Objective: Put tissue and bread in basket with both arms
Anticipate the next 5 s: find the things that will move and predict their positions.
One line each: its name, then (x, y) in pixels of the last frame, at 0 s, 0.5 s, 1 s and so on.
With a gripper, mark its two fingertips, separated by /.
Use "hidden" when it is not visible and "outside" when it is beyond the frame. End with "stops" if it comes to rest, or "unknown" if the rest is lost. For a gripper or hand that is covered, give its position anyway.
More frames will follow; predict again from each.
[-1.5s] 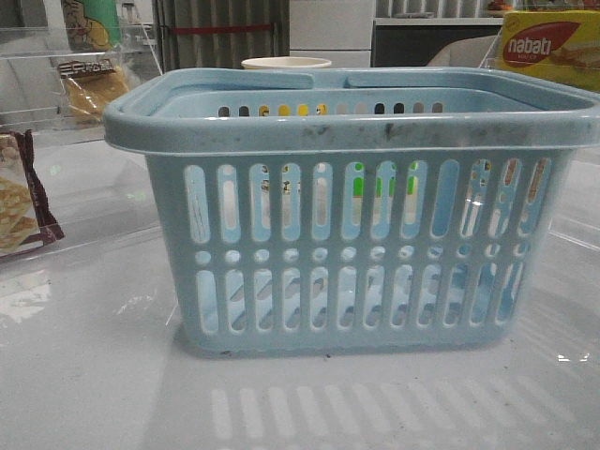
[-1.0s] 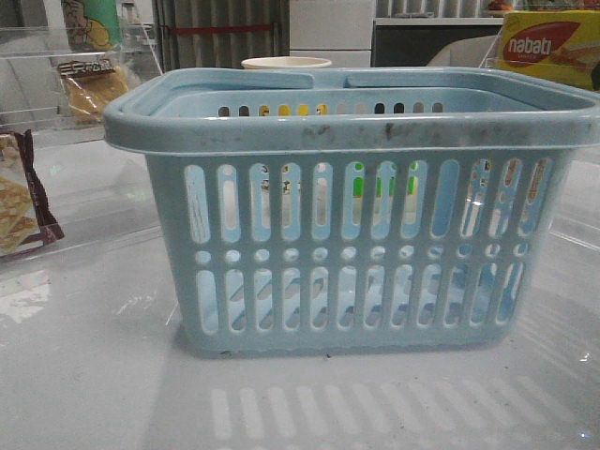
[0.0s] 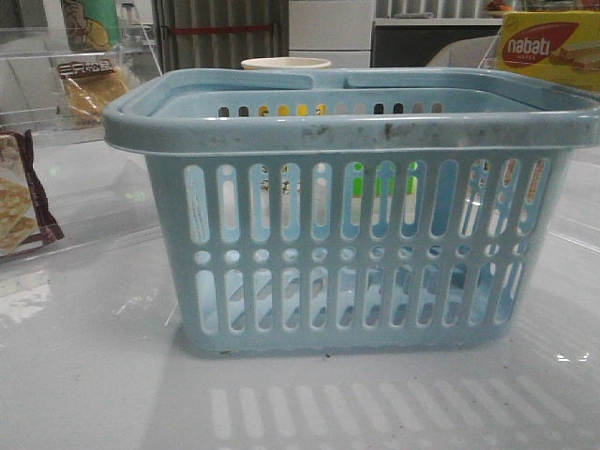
packaged bread in clear wrapper: (94, 90) (94, 90) (94, 90) (94, 90) (94, 90) (94, 90) (94, 90) (95, 89) hidden hidden (321, 64)
left gripper: outside outside outside outside outside outside outside (115, 96)/(101, 82) outside outside (323, 53)/(337, 37)

